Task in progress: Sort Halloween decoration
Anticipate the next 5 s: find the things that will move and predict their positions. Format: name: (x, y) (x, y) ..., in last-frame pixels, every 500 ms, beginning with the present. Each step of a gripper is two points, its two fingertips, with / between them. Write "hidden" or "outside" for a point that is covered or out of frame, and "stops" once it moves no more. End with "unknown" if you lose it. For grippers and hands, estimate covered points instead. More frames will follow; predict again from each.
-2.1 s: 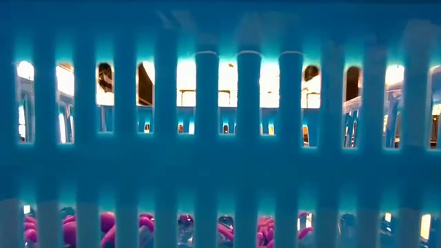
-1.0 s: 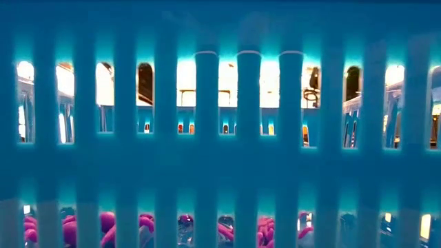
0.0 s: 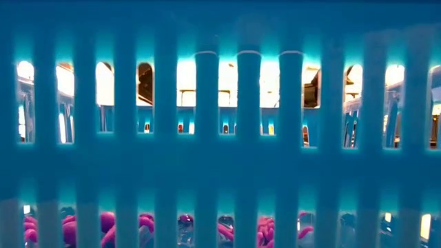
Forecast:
right gripper: (311, 148)/(331, 149) (317, 142)/(335, 143) (323, 136)/(338, 137) (314, 140)/(332, 141) (311, 144)/(331, 145) (311, 147)/(331, 148) (310, 148)/(328, 149) (308, 147)/(324, 148) (305, 143)/(321, 144) (298, 133)/(314, 134) outside

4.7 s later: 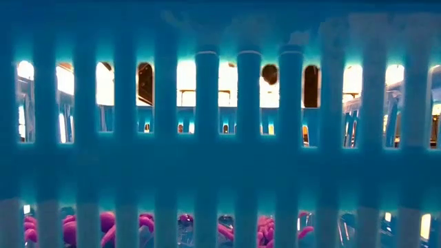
blue slotted plastic basket: (220, 138) (220, 138) (220, 138) (220, 138) (220, 138) (220, 138) (220, 138) (220, 138) (220, 130) (219, 125) (217, 138)
purple rubber spider toys: (165, 236) (165, 236) (165, 236) (165, 236) (165, 236) (165, 236) (165, 236) (165, 236) (160, 220) (152, 211) (153, 234)
left gripper: (165, 141)/(183, 138) (165, 141)/(183, 138) (165, 141)/(182, 138) (163, 141)/(180, 138) (160, 141)/(177, 138) (124, 138)/(145, 134) (123, 138)/(143, 134) (124, 138)/(142, 134) (125, 132)/(137, 129) (127, 128)/(137, 125) (131, 134)/(141, 131)
right gripper: (293, 127)/(310, 129) outside outside outside outside (238, 117)/(258, 117) (233, 135)/(256, 135) (235, 141)/(253, 141) (237, 138)/(249, 138) (239, 137)/(250, 137) (240, 141)/(251, 141)

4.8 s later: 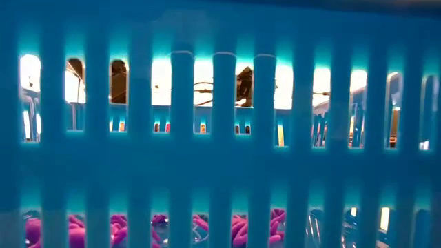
blue slotted plastic basket: (217, 138) (217, 138) (217, 138) (217, 138) (217, 138) (238, 103) (200, 143) stops
purple rubber spider toys: (153, 234) (153, 234) (153, 234) (153, 234) (153, 234) (234, 172) (253, 215) stops
left gripper: (131, 134)/(141, 131) (131, 134)/(141, 131) (131, 134)/(141, 131) (131, 134)/(141, 131) (131, 134)/(141, 131) (131, 124)/(141, 121) (131, 131)/(141, 127) (131, 131)/(141, 127) (131, 131)/(141, 127) (130, 131)/(145, 127) (127, 132)/(152, 125)
right gripper: (240, 141)/(251, 141) (240, 141)/(251, 141) (240, 141)/(251, 141) (240, 141)/(251, 141) (240, 141)/(251, 141) (245, 127)/(256, 130) (234, 141)/(247, 141) (229, 138)/(251, 138) (230, 91)/(259, 91) (286, 11)/(310, 10) outside

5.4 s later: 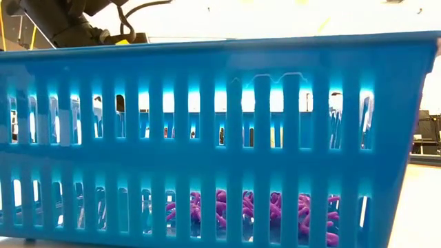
left gripper: (124, 132)/(152, 125) (123, 131)/(151, 124) (123, 131)/(150, 124) (141, 127)/(167, 119) (174, 120)/(198, 112) (192, 139)/(217, 135) (199, 151)/(224, 149) (201, 153)/(223, 152) (204, 154)/(221, 153) (205, 152)/(216, 151) (200, 143)/(211, 141)
right gripper: outside outside outside outside (426, 65)/(440, 65) (399, 75)/(418, 75) (393, 77)/(411, 77) (390, 77)/(408, 77) (387, 77)/(404, 77) stops

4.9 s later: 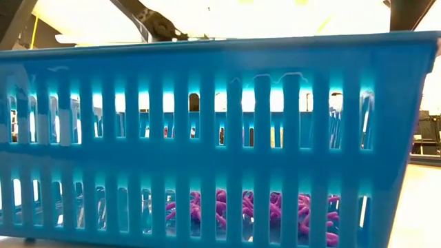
left gripper: (200, 143)/(210, 141) (199, 144)/(216, 143) (198, 148)/(220, 147) (201, 153)/(218, 152) (196, 149)/(205, 147) (181, 126)/(190, 124) (176, 99)/(186, 98) (186, 121)/(201, 120) (197, 138)/(214, 137) (206, 149)/(225, 147) (210, 154)/(228, 153)
right gripper: (386, 77)/(404, 77) (386, 77)/(404, 77) (386, 77)/(404, 77) (385, 77)/(403, 77) (384, 77)/(402, 77) (384, 77)/(401, 77) (383, 77)/(401, 77) (380, 78)/(397, 78) (377, 79)/(395, 79) (374, 80)/(392, 80) (366, 82)/(384, 82)

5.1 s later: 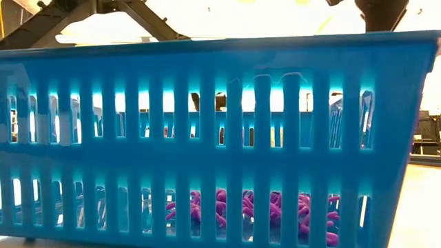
blue slotted plastic basket: (200, 143) (219, 145) (219, 145) (219, 145) (225, 146) stops
purple rubber spider toys: (253, 215) (275, 209) stops
left gripper: (210, 154)/(227, 153) (208, 154)/(223, 153) (208, 154)/(222, 153) (222, 154)/(233, 153) (221, 154)/(232, 153) (220, 154)/(231, 153) (216, 153)/(227, 151) (214, 151)/(225, 149) (212, 149)/(223, 147) (210, 150)/(221, 149) (215, 153)/(226, 152)
right gripper: (364, 83)/(382, 83) (354, 87)/(370, 87) (348, 88)/(365, 88) (348, 88)/(365, 88) (347, 88)/(364, 88) (346, 88)/(362, 88) (343, 90)/(360, 90) (343, 90)/(360, 90) (343, 90)/(360, 90) (338, 92)/(354, 92) (332, 94)/(349, 94)

